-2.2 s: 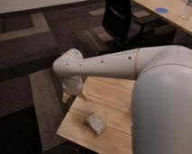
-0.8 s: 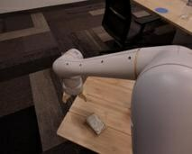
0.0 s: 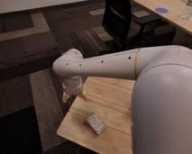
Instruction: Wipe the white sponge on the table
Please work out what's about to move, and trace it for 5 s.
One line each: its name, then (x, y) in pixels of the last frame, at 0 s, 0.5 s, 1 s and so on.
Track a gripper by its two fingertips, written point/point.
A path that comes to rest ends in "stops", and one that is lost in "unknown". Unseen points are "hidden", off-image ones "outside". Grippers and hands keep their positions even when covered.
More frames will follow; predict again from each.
robot's right gripper: (68, 101)/(86, 99) (68, 101)/(86, 99) (67, 101)/(86, 99) (69, 102)/(87, 99) (75, 108)/(92, 99) (78, 119)/(92, 105) (79, 119)/(92, 105) (82, 121)/(93, 106) (87, 122)/(98, 109) (92, 118)/(93, 116) (90, 115)/(91, 114)

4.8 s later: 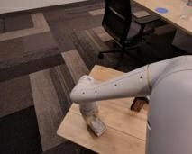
white sponge: (97, 126) (98, 120) (103, 112) (111, 114) (114, 124) (101, 126) (96, 119) (109, 112) (113, 111) stops
robot's right gripper: (91, 117)/(92, 116) (91, 112)/(92, 111) (100, 101)/(101, 100) (108, 104)/(109, 103) (109, 118)/(110, 117) (92, 120)/(93, 119) (89, 110)/(90, 109) (106, 104)/(107, 103) (108, 103)/(109, 102) (107, 104)/(109, 101) (102, 110)/(114, 95)

